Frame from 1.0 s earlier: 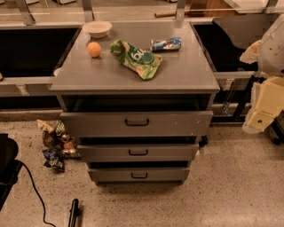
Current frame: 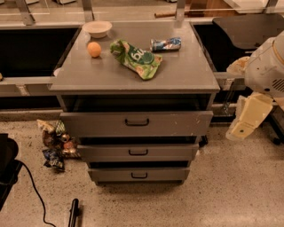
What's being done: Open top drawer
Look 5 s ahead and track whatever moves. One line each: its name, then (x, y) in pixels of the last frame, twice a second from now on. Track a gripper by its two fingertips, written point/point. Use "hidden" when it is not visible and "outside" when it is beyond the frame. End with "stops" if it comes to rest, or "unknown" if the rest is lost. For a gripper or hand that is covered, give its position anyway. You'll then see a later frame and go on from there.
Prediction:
grey top drawer: (137, 113) (137, 113) (137, 113) (137, 113) (137, 113) (137, 113) (137, 113) (137, 113) (137, 113) (137, 117) (137, 122)
robot gripper: (227, 70)/(231, 137) (222, 74)/(227, 141) (207, 87)/(217, 153) (196, 98)/(207, 159) (193, 103)/(202, 160) (187, 108)/(198, 161) (185, 109)/(195, 158) (182, 107)/(192, 154) (180, 105)/(189, 149) (180, 114)/(186, 145) (181, 124)/(184, 141)

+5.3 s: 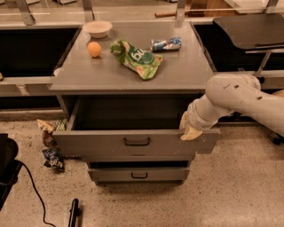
grey top drawer: (137, 125) (137, 126) (137, 127) (137, 127) (137, 126) (137, 126) (137, 126) (137, 128) (137, 133) (137, 139) (137, 140)
robot gripper: (181, 130)/(182, 138) (181, 132)/(183, 139) (181, 132)/(183, 140) (180, 126)/(183, 143) (179, 109)/(190, 157) (177, 114)/(192, 164) (176, 122)/(191, 171) (177, 131)/(186, 169) (179, 143)/(184, 166) (182, 154)/(184, 165) (181, 142)/(190, 173)

